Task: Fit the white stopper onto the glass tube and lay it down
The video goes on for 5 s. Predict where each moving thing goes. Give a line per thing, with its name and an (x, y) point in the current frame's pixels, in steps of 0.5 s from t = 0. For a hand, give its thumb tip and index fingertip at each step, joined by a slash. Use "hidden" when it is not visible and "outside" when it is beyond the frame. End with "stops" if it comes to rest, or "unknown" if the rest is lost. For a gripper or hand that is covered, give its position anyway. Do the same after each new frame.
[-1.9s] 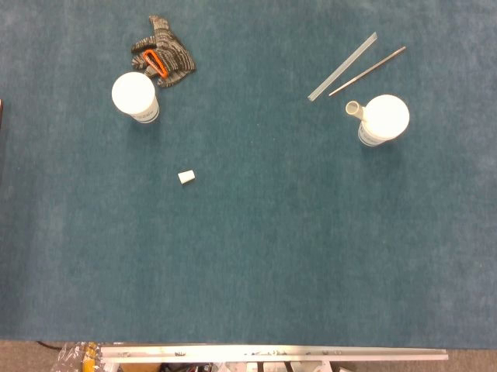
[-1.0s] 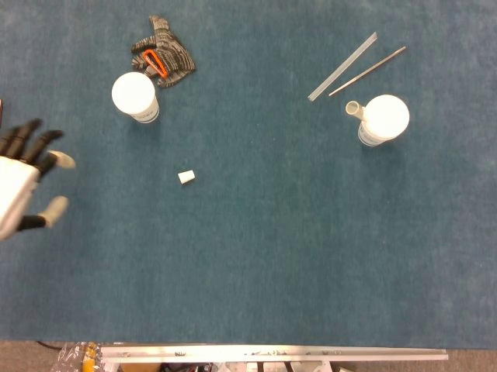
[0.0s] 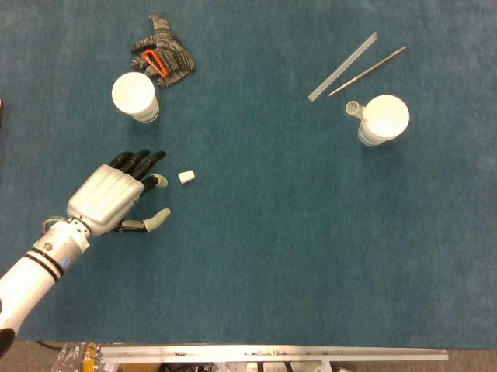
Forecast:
white stopper: (186, 177) (187, 177) (187, 177) (194, 172) (203, 166) (207, 164) (207, 164) hidden hidden (205, 165) (201, 166)
left robot hand: (169, 211)/(165, 184) (180, 209)/(176, 184) (183, 208)/(179, 183) (190, 205)/(186, 180) (196, 203)/(192, 177) (196, 200)/(192, 174) (212, 201)/(212, 170) (231, 196)/(231, 167) (224, 189)/(222, 161) (218, 186)/(213, 159) (209, 187)/(204, 161)

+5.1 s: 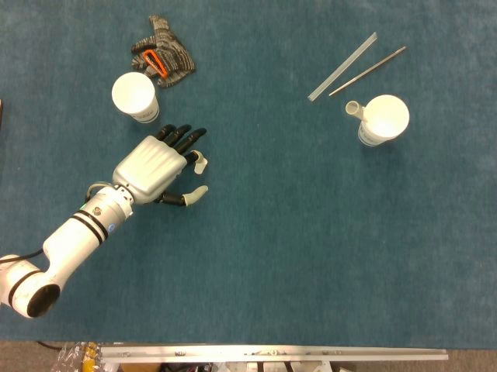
left robot hand: (207, 188)/(201, 162) (203, 192)/(197, 167) (201, 189)/(195, 163) (171, 176)/(174, 134) (139, 177)/(155, 136) (177, 188)/(194, 164) (185, 184)/(199, 164) (192, 181)/(203, 164) (194, 179)/(203, 164) stops

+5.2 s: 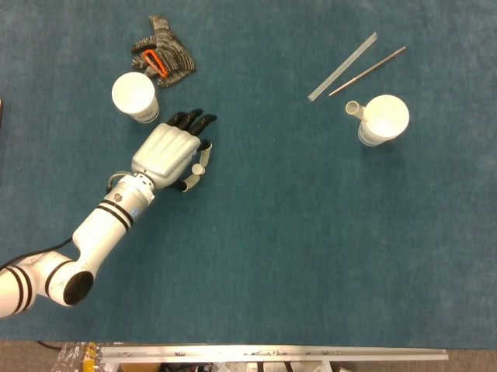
white stopper: (198, 169) (171, 152) (137, 143) (115, 144) (109, 146) (108, 146) (109, 147) (110, 147) (111, 148) (113, 146) (118, 133)
clear glass test tube: (366, 121) (366, 121) (366, 121) (366, 121) (366, 121) (366, 121) (366, 120) (366, 117) (364, 115) (366, 109) (365, 96)
left robot hand: (197, 177)/(202, 165) (171, 160)/(175, 147) (137, 152)/(140, 138) (116, 153)/(119, 138) (109, 155)/(112, 140) (109, 155)/(112, 140) (110, 156)/(113, 141) (111, 156)/(114, 141) (112, 157)/(115, 142) (114, 154)/(117, 139) (119, 143)/(122, 127)
right robot hand: outside outside outside (434, 129)/(429, 101) (389, 135)/(383, 109) (376, 130)/(368, 108) (370, 128)/(365, 108) (368, 123)/(364, 107) (365, 122)/(361, 106) (366, 115)/(361, 98) (364, 100)/(358, 81)

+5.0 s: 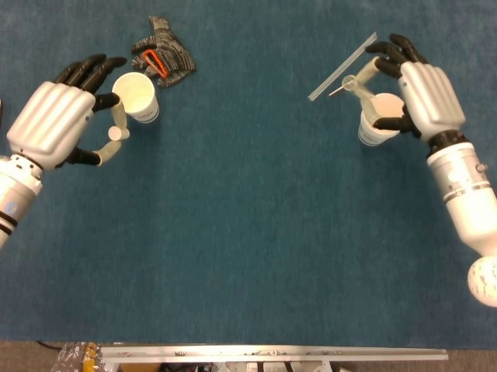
white stopper: (118, 133) (113, 118) (104, 98) (107, 95) (119, 102) (129, 109) (131, 113) (131, 115) stops
clear glass test tube: (365, 96) (323, 81) (269, 91) (221, 109) (181, 124) (159, 133) (158, 133) stops
left robot hand: (119, 143)/(122, 127) (114, 128)/(116, 111) (105, 109)/(108, 91) (109, 105)/(111, 87) (120, 113)/(124, 95) (130, 118)/(134, 101) (132, 122)/(136, 105) (132, 123)/(136, 107) (132, 125)/(136, 109) stops
right robot hand: (364, 100)/(358, 81) (319, 88)/(314, 70) (267, 104)/(261, 84) (221, 120)/(214, 102) (184, 133)/(176, 117) (166, 139)/(157, 125) (164, 139)/(155, 126) stops

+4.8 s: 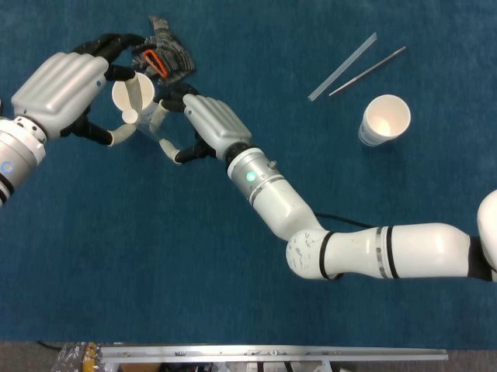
white stopper: (132, 117) (133, 118) (134, 119) (133, 119) (143, 122) (167, 131) (197, 150) (206, 187) (209, 202) (212, 206) (214, 205)
clear glass test tube: (156, 135) (155, 136) (158, 136) (161, 135) (175, 134) (204, 135) (237, 143) (247, 163) (251, 174) (255, 177) (259, 172)
left robot hand: (134, 126)/(137, 111) (134, 126)/(138, 112) (136, 128)/(140, 113) (135, 127)/(140, 113) (121, 123)/(141, 78) (88, 115)/(107, 63) (71, 115)/(86, 62) (67, 121)/(82, 69) (63, 126)/(77, 73) (64, 129)/(77, 76) (68, 130)/(81, 77)
right robot hand: (162, 141)/(153, 128) (161, 141)/(152, 128) (162, 139)/(153, 125) (162, 138)/(154, 124) (177, 139)/(168, 125) (209, 140)/(200, 128) (245, 148)/(236, 137) (252, 167)/(245, 157) (253, 178)/(246, 170) (256, 185)/(247, 173) (260, 182)/(246, 160)

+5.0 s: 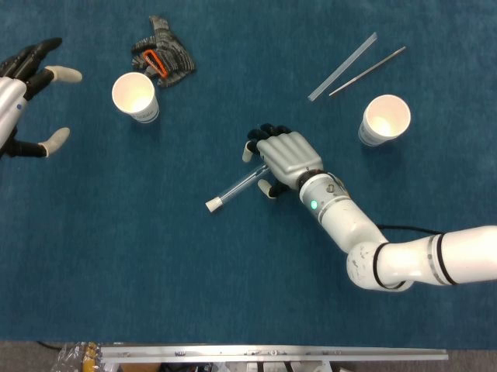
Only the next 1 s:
left robot hand: (68, 130)/(81, 77) (50, 120)/(63, 67) (5, 126)/(12, 72)
right robot hand: (260, 182)/(246, 160) (280, 147)/(262, 119) (405, 104)/(388, 62)

